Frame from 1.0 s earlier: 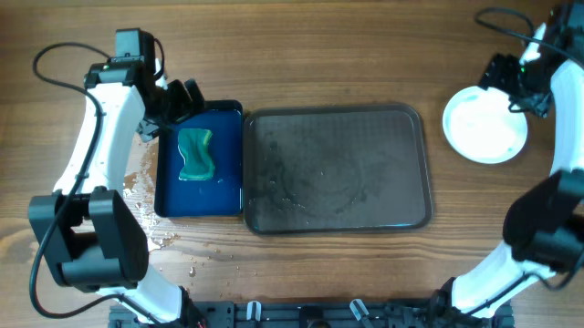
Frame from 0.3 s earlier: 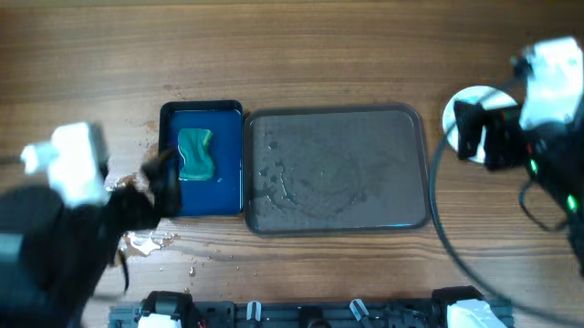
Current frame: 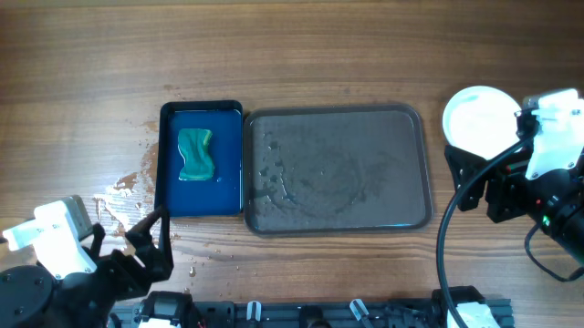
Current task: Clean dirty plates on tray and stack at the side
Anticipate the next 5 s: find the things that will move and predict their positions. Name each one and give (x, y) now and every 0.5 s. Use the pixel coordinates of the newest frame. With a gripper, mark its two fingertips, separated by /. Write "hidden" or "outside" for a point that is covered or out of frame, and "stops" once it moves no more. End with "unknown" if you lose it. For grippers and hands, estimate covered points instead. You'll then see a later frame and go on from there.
robot's left gripper: (102, 220)/(162, 207) (105, 232)/(164, 217) (105, 233)/(164, 217) (106, 233)/(164, 217) (105, 233)/(164, 217) (105, 233)/(164, 217) (105, 233)/(164, 217) (105, 233)/(164, 217) (105, 233)/(164, 217) (62, 154)/(145, 158) (149, 154)/(208, 171)
robot's right gripper: (448, 149)/(517, 131) (444, 148)/(510, 131) (439, 162)/(501, 157) (438, 160)/(499, 155) (404, 195)/(453, 173) (406, 169)/(450, 159) (404, 173)/(451, 165) stops

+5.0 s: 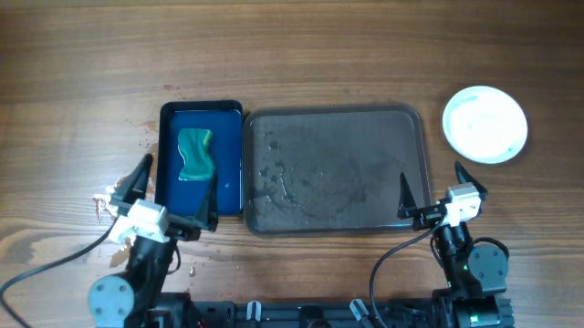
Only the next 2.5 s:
robot's left gripper: (149, 154)/(208, 171) (174, 166)/(218, 175) (183, 175)/(223, 180) stops

